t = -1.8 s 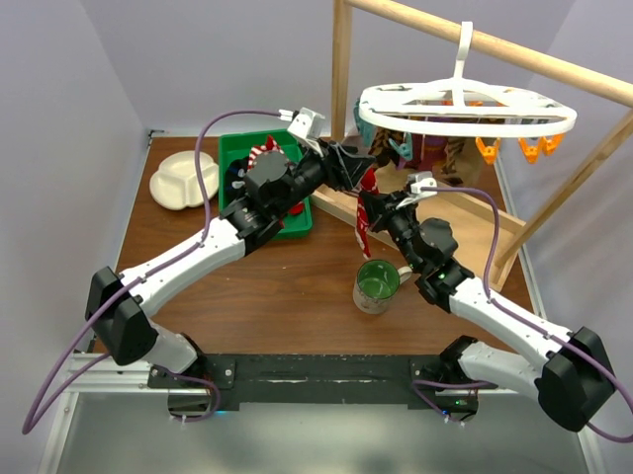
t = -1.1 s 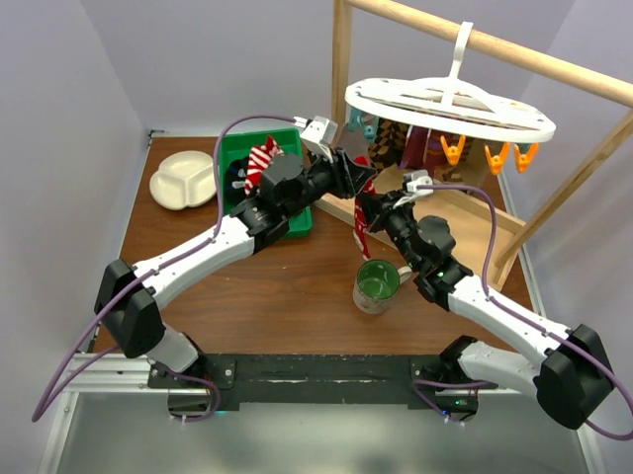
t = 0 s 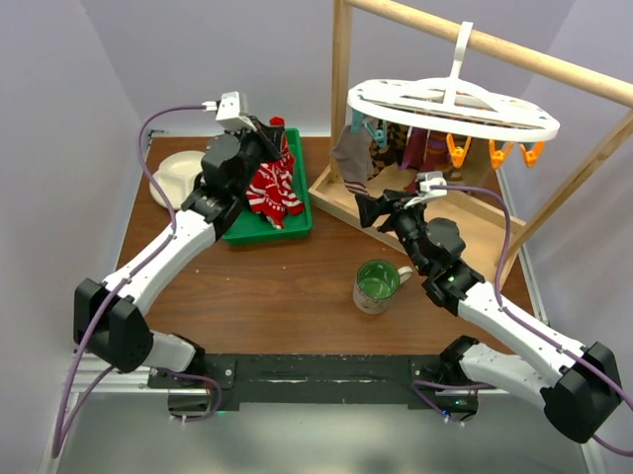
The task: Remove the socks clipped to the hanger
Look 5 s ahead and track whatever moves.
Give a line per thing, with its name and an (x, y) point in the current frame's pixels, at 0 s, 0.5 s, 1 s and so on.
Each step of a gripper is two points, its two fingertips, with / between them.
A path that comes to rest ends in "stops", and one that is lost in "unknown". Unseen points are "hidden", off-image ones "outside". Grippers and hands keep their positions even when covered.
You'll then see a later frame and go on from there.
white round clip hanger: (453, 108) (454, 108) (456, 108) (455, 108) (454, 108) (455, 108) (455, 108) (454, 108) (456, 108) (462, 108) (468, 108)
red Christmas sock: (281, 161) (277, 171) (274, 181) stops
gray sock with striped cuff: (353, 160) (353, 160) (353, 161) (353, 161) (353, 161) (353, 161) (353, 161) (352, 160) (353, 167) (356, 176) (356, 180)
robot's left gripper: (281, 126)/(281, 126) (254, 145)/(254, 145) (245, 140)/(259, 135) (230, 131)/(247, 125) (268, 133)/(277, 132) (275, 159)/(282, 158) (275, 151)/(283, 150) (276, 144)/(284, 143) (278, 137)/(287, 136) (303, 143)/(312, 146) (329, 161)/(337, 169)
robot's right gripper: (358, 193)/(384, 189) (357, 196)/(384, 192) (358, 200)/(386, 195) (358, 201)/(386, 196) (357, 201)/(385, 197) (353, 200)/(384, 196) (341, 155)/(374, 155) (345, 150)/(369, 150) (360, 156)/(360, 156) (363, 168)/(363, 168) (361, 173)/(361, 173)

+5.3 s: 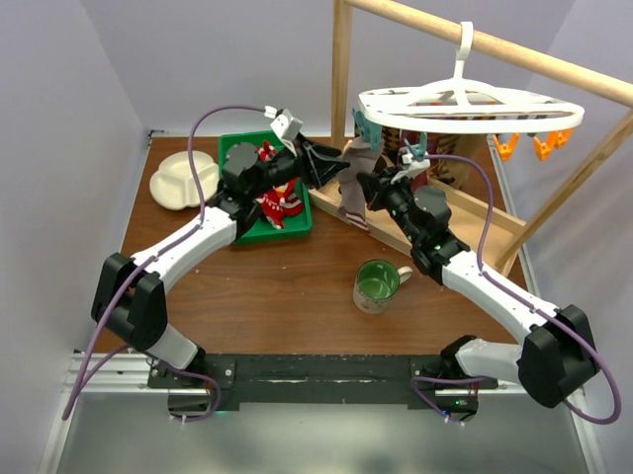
gray sock with striped cuff: (356, 181) (361, 184) (368, 189) (373, 192) (376, 190) (374, 189) (369, 189) (365, 190) (365, 190) (366, 189) (377, 189)
robot's left gripper: (341, 153)/(349, 162) (358, 161)/(358, 161) (366, 169)/(366, 169) (381, 181)/(381, 181) (385, 182)/(385, 182) (377, 176)/(384, 180) (359, 158)/(372, 162) (363, 137)/(376, 141) (361, 125)/(374, 128) (367, 119)/(374, 121) (367, 119)/(375, 121)
robot's right gripper: (360, 174)/(360, 174) (362, 175)/(362, 175) (358, 185)/(388, 178) (355, 193)/(386, 183) (376, 182)/(378, 182) (373, 185)/(373, 185) (366, 184)/(366, 184) (365, 181)/(365, 181) (365, 180)/(365, 180) (365, 180)/(365, 180) (373, 182)/(373, 182)

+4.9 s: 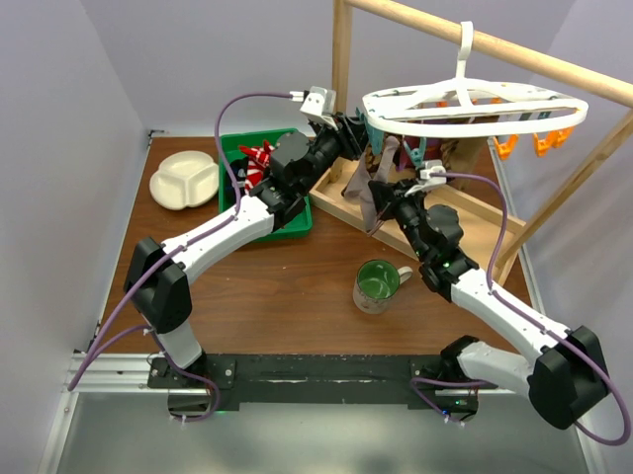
white round clip hanger: (474, 108) (472, 108) (467, 108) (457, 108) (452, 108) (454, 108) stops
gray sock with striped cuff: (376, 188) (380, 193) (377, 197) (375, 198) (373, 198) (362, 199) (306, 176) (268, 189) (265, 196) stops
gray sock with striped cuff: (357, 177) (359, 177) (360, 165) (360, 158) stops
robot's left gripper: (367, 119)/(374, 121) (360, 122)/(380, 129) (345, 159)/(364, 166) (343, 195)/(362, 206) (356, 208)/(372, 218) (367, 204)/(367, 204) (313, 171)/(313, 171) (269, 163)/(269, 163) (260, 197)/(263, 195) (241, 183)/(258, 174) (297, 163)/(316, 165)
robot's right gripper: (372, 181)/(372, 181) (373, 186)/(373, 186) (369, 190)/(370, 190) (365, 188)/(366, 188) (362, 186)/(362, 186) (356, 187)/(368, 187) (371, 181)/(397, 185) (372, 185)/(399, 190) (372, 187)/(398, 192) stops

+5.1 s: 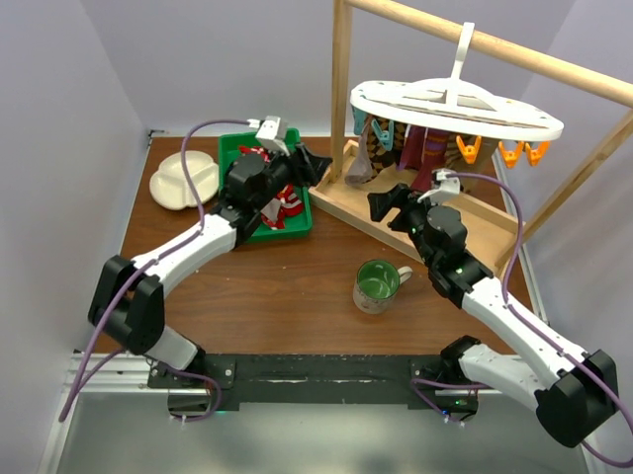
white round clip hanger: (457, 108) (457, 108) (459, 108) (466, 108) (473, 108) (474, 107) stops
gray sock with striped cuff: (360, 159) (360, 159) (359, 162) (356, 169) (353, 176) (355, 182) (359, 187) (363, 192) (361, 192) (358, 190) (350, 187)
brown argyle sock: (380, 149) (380, 149) (378, 151) (372, 154) (367, 158) stops
robot's left gripper: (311, 155)/(330, 158) (352, 139)/(370, 144) (366, 134)/(366, 134) (345, 145)/(345, 145) (348, 161)/(348, 161) (360, 177)/(360, 177) (365, 182)/(365, 182) (368, 182)/(368, 182) (348, 164)/(354, 167) (338, 135)/(347, 136) (343, 132)/(353, 134)
robot's right gripper: (371, 193)/(398, 198) (377, 194)/(404, 199) (377, 195)/(405, 200) (370, 195)/(399, 196) (350, 199)/(375, 193) (360, 190)/(380, 180) (351, 193)/(365, 180) (367, 184)/(367, 184) (362, 185)/(362, 185) (357, 180)/(357, 180) (350, 176)/(350, 176)

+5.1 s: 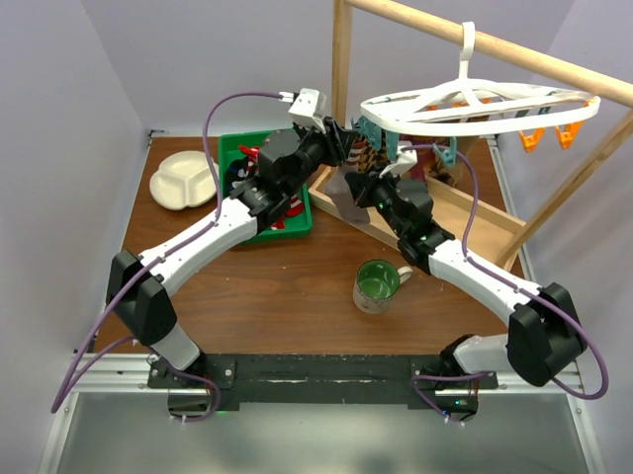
white round clip hanger: (478, 107) (478, 107) (478, 107) (474, 107) (471, 108) (468, 108) (466, 109) (462, 109) (460, 109) (463, 109) (466, 109)
gray sock with striped cuff: (348, 187) (342, 189) (340, 190) (339, 192) (339, 195) (339, 198) (340, 202) (340, 203) (339, 205) (336, 209) (317, 200)
robot's left gripper: (345, 129)/(356, 132) (350, 131)/(362, 134) (356, 125)/(368, 128) (357, 121)/(367, 124) (358, 116)/(367, 118) (341, 127)/(366, 134) (309, 171)/(329, 177) (311, 195)/(332, 205) (318, 198)/(340, 209) (331, 198)/(343, 205) (314, 186)/(314, 186)
robot's right gripper: (348, 175)/(348, 175) (343, 173)/(343, 173) (341, 174)/(341, 174) (340, 175)/(340, 175) (339, 178)/(339, 178) (340, 178)/(340, 178) (340, 180)/(340, 180) (337, 186)/(337, 186) (335, 188)/(335, 188) (332, 190)/(332, 190) (324, 192)/(344, 188)

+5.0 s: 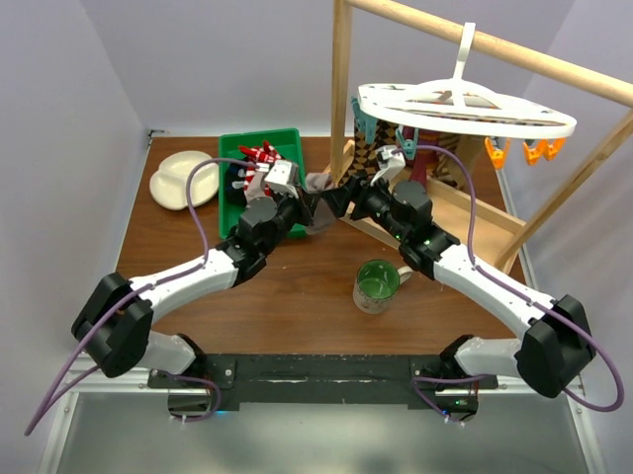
gray sock with striped cuff: (319, 202) (273, 158) (272, 183) (270, 192) (270, 194) (270, 194) (270, 194) (270, 194) hidden (270, 194) (270, 194)
brown argyle sock: (364, 153) (362, 154) (362, 154) (362, 154) (362, 154) (362, 154) (362, 154) (368, 164) (350, 159) (335, 162) (323, 164)
robot's left gripper: (320, 191)/(320, 191) (272, 130)/(272, 130) (274, 201)/(274, 201) (265, 190)/(275, 186) (265, 188)/(280, 184) (325, 147)/(340, 152) (350, 135)/(363, 142) (372, 142)/(373, 142) (358, 144)/(358, 144) (332, 140)/(332, 140) (325, 146)/(325, 146)
robot's right gripper: (323, 192)/(341, 188) (339, 183)/(361, 181) (341, 196)/(363, 194) (343, 194)/(366, 192) (357, 192)/(381, 191) (387, 200)/(411, 203) (386, 206)/(412, 209) (385, 210)/(411, 212) (378, 212)/(405, 212) (375, 203)/(401, 202) (371, 201)/(398, 200)

